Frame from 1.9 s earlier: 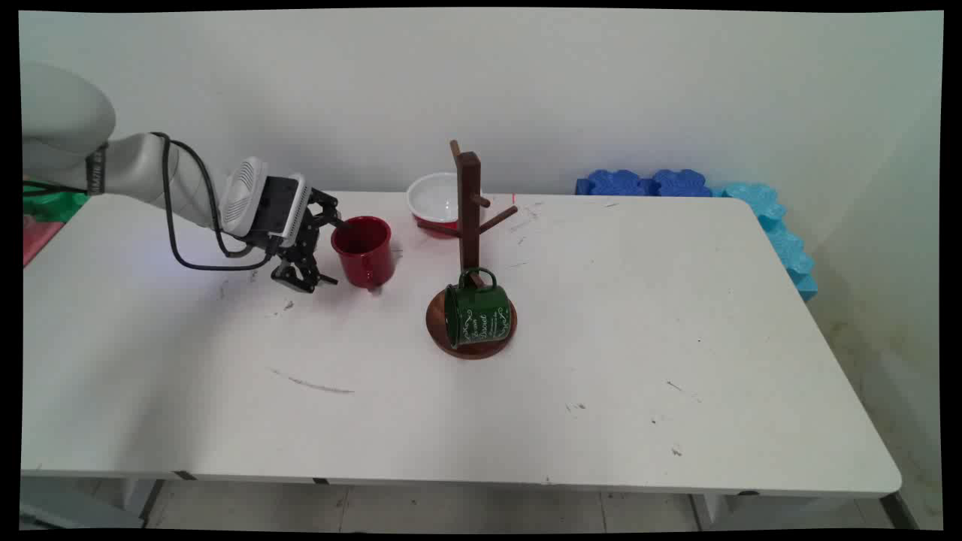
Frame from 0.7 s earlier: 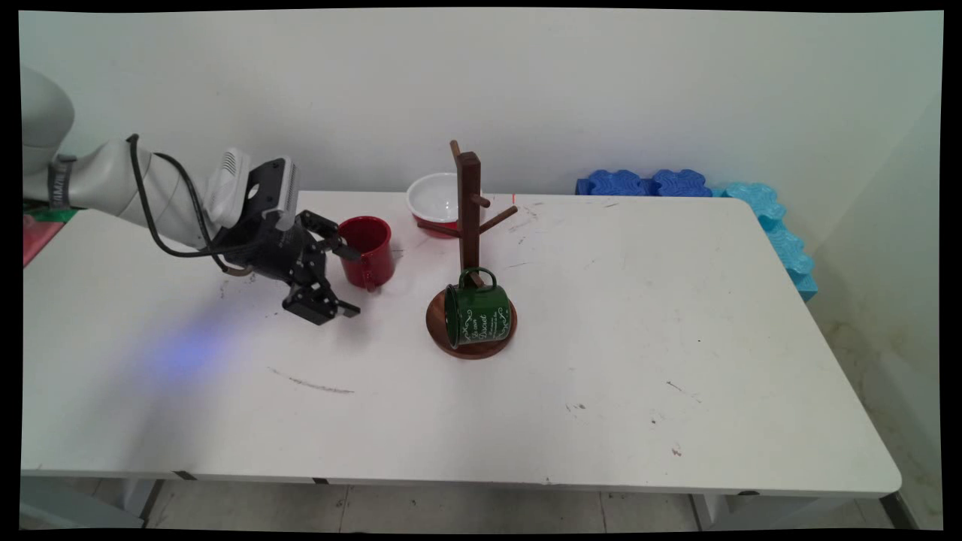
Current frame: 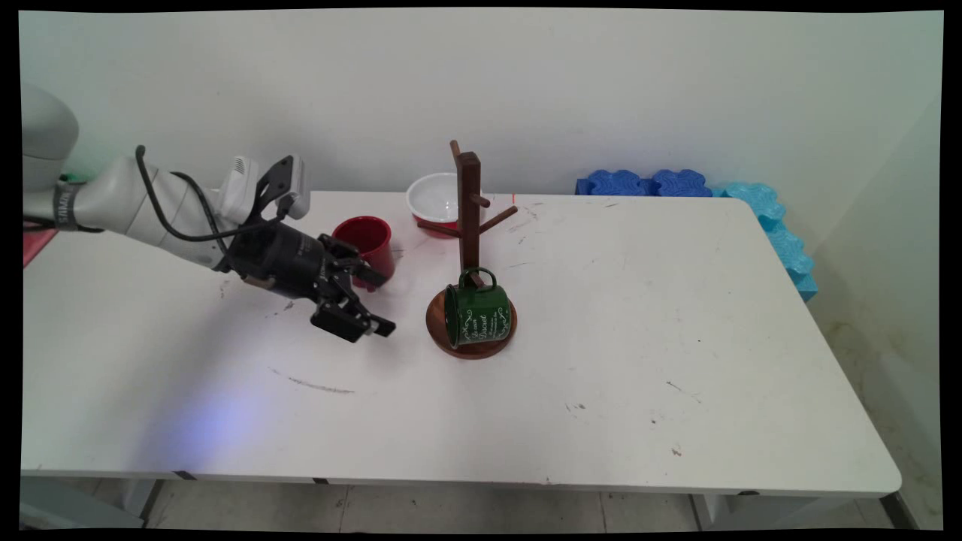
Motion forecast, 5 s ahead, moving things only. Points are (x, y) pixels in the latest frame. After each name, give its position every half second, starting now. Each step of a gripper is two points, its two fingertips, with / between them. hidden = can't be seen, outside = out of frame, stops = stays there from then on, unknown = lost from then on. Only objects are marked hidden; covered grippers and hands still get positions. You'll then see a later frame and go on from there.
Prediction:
green mug with white lettering: (478, 313) (478, 313) (478, 313) (478, 313) (478, 313) (483, 311) (490, 309) (496, 307) stops
robot gripper: (383, 281)/(391, 328) (402, 294)/(415, 336) (418, 299)/(435, 335) (435, 306)/(452, 336) (449, 311)/(466, 339) (459, 317)/(472, 338) (468, 322)/(477, 336) (477, 328)/(481, 334) stops

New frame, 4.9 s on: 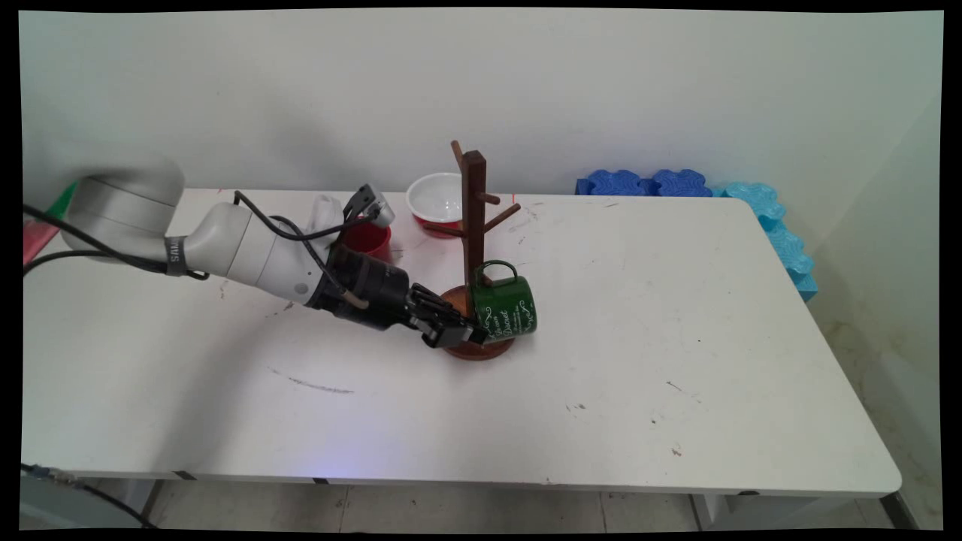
green mug with white lettering: (504, 305) (501, 311) (492, 320) (478, 331) (449, 327) (419, 317) (390, 306) (361, 296) (335, 291) (311, 287) (298, 285)
robot gripper: (481, 331)/(484, 337) (478, 335)/(480, 342) (469, 347)/(469, 354) (455, 357)/(454, 365) (425, 354)/(422, 361) (394, 341)/(390, 348) (363, 327)/(359, 334) (332, 314)/(327, 320) (306, 307)/(301, 313) (283, 299)/(278, 305) (269, 293)/(265, 299)

